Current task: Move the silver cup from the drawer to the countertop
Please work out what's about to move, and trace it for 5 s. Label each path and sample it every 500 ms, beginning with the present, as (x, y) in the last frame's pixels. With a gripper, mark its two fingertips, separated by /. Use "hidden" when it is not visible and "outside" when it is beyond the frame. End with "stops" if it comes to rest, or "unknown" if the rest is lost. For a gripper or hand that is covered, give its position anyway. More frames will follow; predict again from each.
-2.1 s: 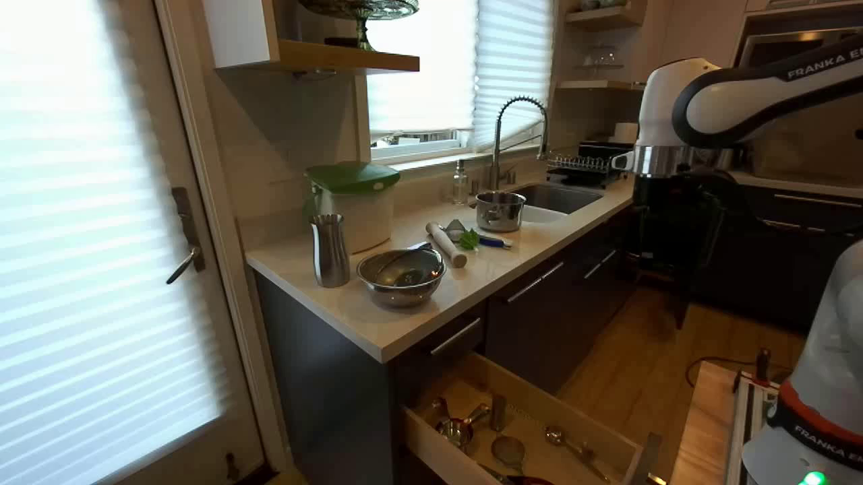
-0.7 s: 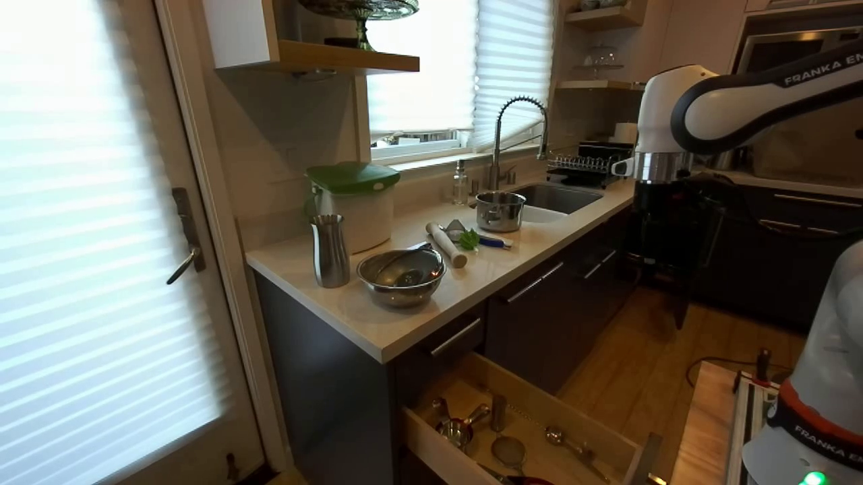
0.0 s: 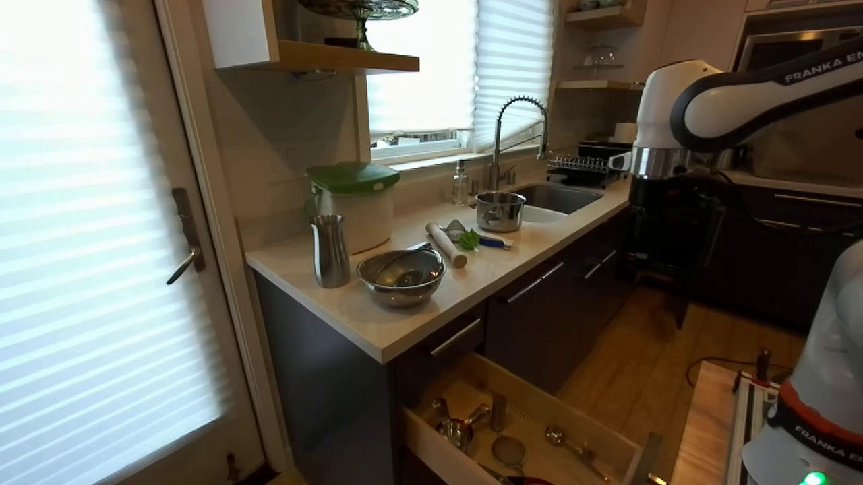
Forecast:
gripper: (640, 254)/(639, 270) (608, 207)/(598, 225) (606, 205)/(593, 221) (597, 233)/(582, 249) (598, 269)/(579, 290) (596, 271)/(576, 292) (591, 271)/(573, 294) (579, 320)/(564, 344) (575, 315)/(559, 339) (579, 328)/(565, 353) (569, 366)/(556, 391)

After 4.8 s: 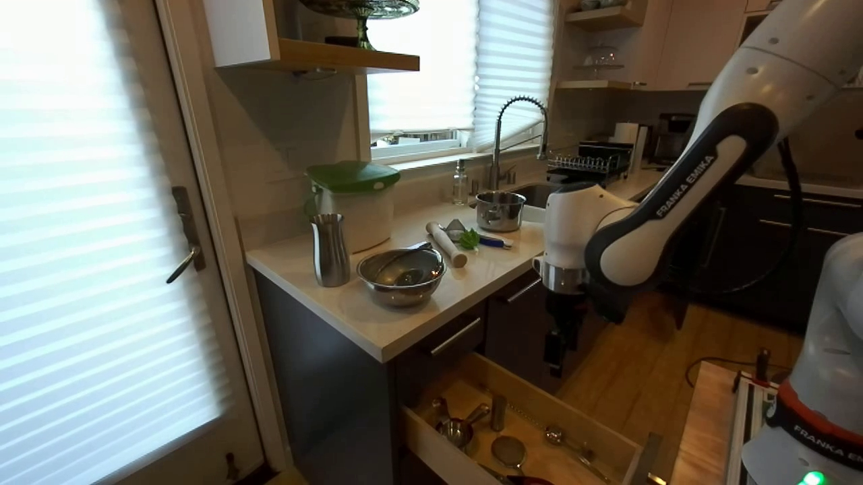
gripper: (570, 349)/(557, 374) (571, 376)/(559, 400) (549, 368)/(539, 391) (527, 378)/(517, 400) (518, 389)/(511, 410) (506, 396)/(501, 415) (505, 405)/(504, 411) (507, 407)/(507, 420) (500, 384)/(499, 414) (500, 386)/(498, 410) (495, 396)/(494, 408)

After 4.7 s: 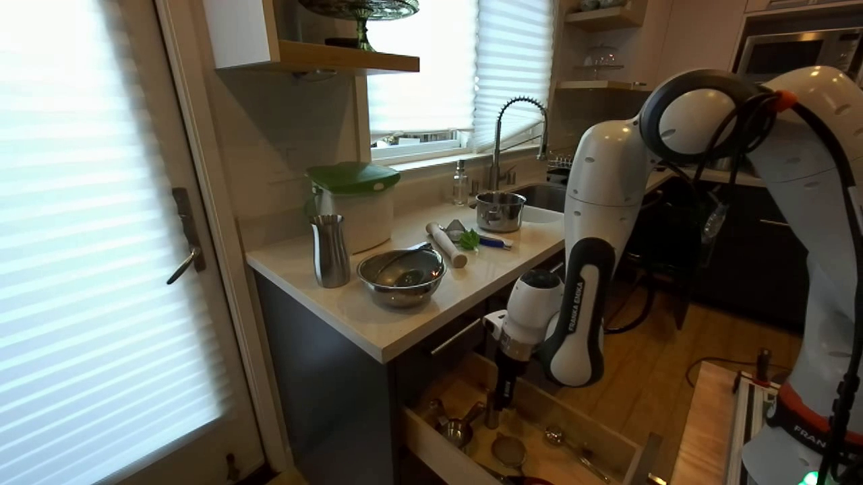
small silver cup: (492, 410) (493, 390) (493, 371) (492, 349) (484, 314) (483, 267) (485, 236) (491, 232) (497, 227) (503, 224) (500, 232)
gripper: (498, 393)/(497, 409) (494, 399)/(493, 410) (504, 390)/(504, 403) (503, 338)/(501, 349) (494, 301)/(490, 310) (492, 270)/(487, 278) (499, 226)/(491, 231) (541, 193)/(532, 195) (518, 213)/(507, 214) stops

